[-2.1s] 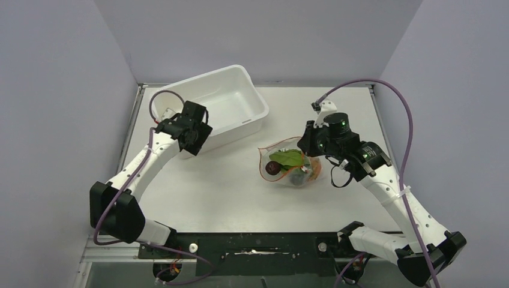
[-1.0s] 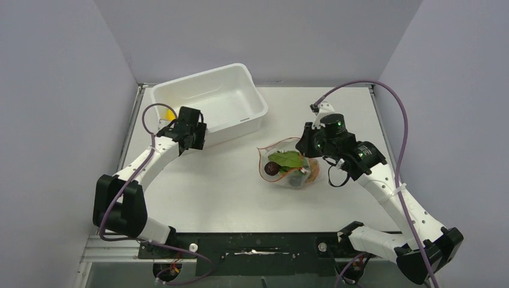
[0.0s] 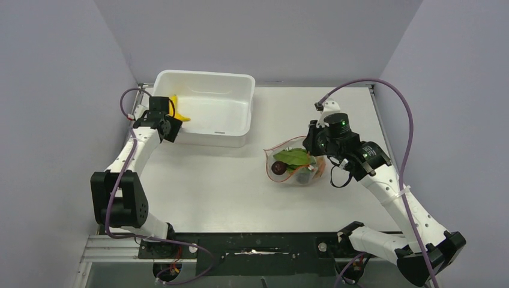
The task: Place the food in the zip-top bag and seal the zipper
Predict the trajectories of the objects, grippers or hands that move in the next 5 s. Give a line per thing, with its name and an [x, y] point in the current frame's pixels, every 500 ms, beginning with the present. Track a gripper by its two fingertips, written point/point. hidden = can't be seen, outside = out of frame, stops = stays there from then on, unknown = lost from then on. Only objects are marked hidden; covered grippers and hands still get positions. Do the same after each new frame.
white plastic bin: [204, 107] [204, 120] [204, 133] [199, 130] [195, 128] [195, 128] [195, 128] [194, 128] [193, 128] stops
clear zip-top bag with orange zipper: [295, 162] [294, 161] [293, 161] [293, 160] [292, 159] [296, 152] [301, 147] stops
red-orange carrot: hidden hidden [178, 142] [175, 136] [173, 131] [173, 131] [173, 131] [173, 132] [172, 132] [171, 132] [171, 126]
yellow banana: [178, 111] [188, 112] [198, 112] stops
yellow mango: [167, 107] [171, 113] [174, 118] [175, 113] [175, 109] stops
robot's left gripper: [176, 134]/[179, 128] [164, 135]/[168, 131] [154, 130]/[158, 129] [152, 115]/[156, 115] [143, 104]/[156, 105] [151, 96]/[164, 94] [173, 108]/[185, 107] [166, 119]/[177, 119] [165, 127]/[175, 126] [166, 132]/[175, 131] [169, 133]/[175, 133]
robot's right gripper: [305, 142]/[305, 142] [305, 140]/[305, 140] [304, 141]/[304, 141] [304, 142]/[305, 142] [302, 140]/[302, 140] [306, 132]/[307, 132] [311, 130]/[311, 130] stops

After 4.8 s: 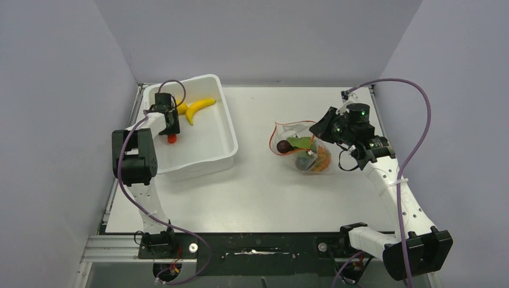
clear zip-top bag with orange zipper: [301, 148] [299, 142] [292, 139] [288, 149] [287, 151] [287, 150] [287, 150] [287, 150] [288, 149] stops
red-orange carrot: [171, 131] [170, 117] [192, 103] [243, 107] [267, 121] [277, 133] [277, 145] [275, 147] [278, 145] [284, 143] [285, 143]
robot's left gripper: [169, 133]/[174, 133] [170, 123]/[175, 122] [184, 106]/[189, 106] [243, 111]/[247, 113] [273, 124]/[276, 129] [275, 136]/[277, 142] [272, 134]/[276, 147] [258, 129]/[265, 139] [256, 135]/[263, 142] [266, 136]/[266, 136] [268, 132]/[268, 132]
robot's right gripper: [312, 129]/[312, 129] [311, 124]/[311, 124] [302, 116]/[302, 116] [296, 132]/[296, 132] [294, 132]/[294, 132] [295, 132]/[295, 132] [295, 132]/[295, 132] [296, 131]/[296, 131] [297, 131]/[297, 131] [308, 128]/[312, 130] [305, 142]/[308, 142]

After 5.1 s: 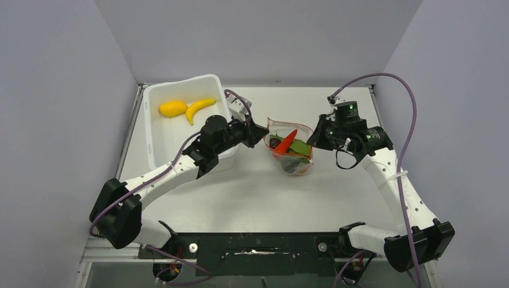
red-orange carrot: [285, 143] [282, 141] [280, 138] [281, 133] [282, 131] [280, 134] [279, 136] stops
robot's left gripper: [268, 129]/[268, 129] [267, 123]/[267, 123] [261, 124]/[265, 125] [230, 111]/[241, 113] [194, 107]/[206, 108] [185, 109]/[195, 111] [183, 113]/[194, 115] [185, 112]/[194, 114] stops
robot's right gripper: [309, 142]/[309, 142] [310, 137]/[310, 137] [310, 135]/[310, 135] stops

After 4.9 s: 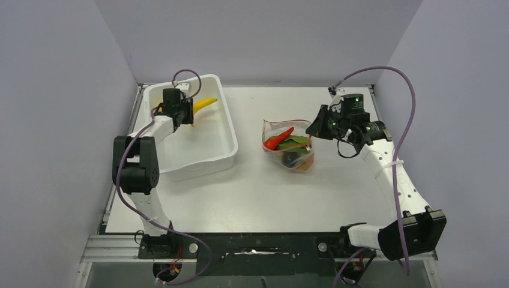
red-orange carrot: [278, 139] [278, 140] [273, 143] [269, 149] [269, 147] [269, 145] [269, 147] [270, 147] [271, 145] [273, 139] [273, 134]
yellow banana: [200, 107] [215, 95] [249, 109] [272, 130] [273, 132] [274, 133] [277, 139] [277, 142] [276, 144] [278, 142] [280, 139]
robot's left gripper: [187, 117]/[192, 117] [198, 103]/[203, 105] [230, 111]/[234, 114] [254, 127]/[256, 132] [250, 131]/[252, 136] [253, 131]/[256, 135] [261, 135]/[264, 140] [256, 130]/[265, 140] [245, 133]/[253, 138] [255, 135]/[255, 135] [259, 122]/[259, 122]
robot's right gripper: [308, 131]/[308, 131] [307, 132]/[307, 132] [299, 134]/[299, 134] [295, 135]/[295, 135] [296, 135]/[296, 135] [294, 134]/[294, 134] [292, 133]/[292, 133] [293, 133]/[293, 133] [294, 133]/[294, 133] [294, 132]/[294, 132] [300, 133]/[300, 133]

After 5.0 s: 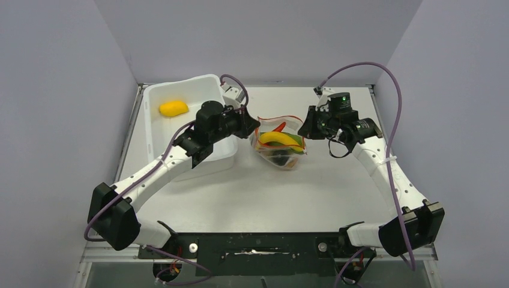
red-orange carrot: [274, 134] [271, 138] [269, 142] [268, 143] [269, 146] [271, 150] [272, 147] [272, 145] [272, 146] stops
yellow banana: [280, 139] [277, 142] [275, 145] [275, 146] [277, 148] [281, 152] [281, 149] [282, 146] [282, 147] [281, 151] [280, 151]
robot's left gripper: [259, 122]/[259, 122] [256, 119]/[256, 119] [246, 121]/[256, 125] [214, 110]/[230, 118] [197, 112]/[209, 124] [178, 108]/[188, 121] [169, 108]/[178, 121] [170, 102]/[177, 116] [174, 103]/[179, 113] [184, 106]/[191, 116] [205, 99]/[213, 109]

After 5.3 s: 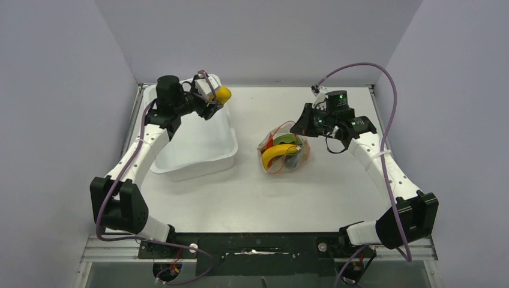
yellow mango: [220, 95] [236, 107] [260, 123] [271, 136] [273, 144] [273, 141] [271, 145] [268, 149] [267, 152] [266, 154] [266, 157]
robot's left gripper: [214, 92]/[222, 103] [232, 105]/[239, 118] [262, 116]/[267, 131] [269, 130]/[273, 144] [270, 138]/[274, 152] [266, 136]/[272, 148] [266, 130]/[275, 148] [258, 134]/[262, 152] [253, 139]/[254, 155] [249, 138]/[249, 152] [254, 143]/[253, 151]

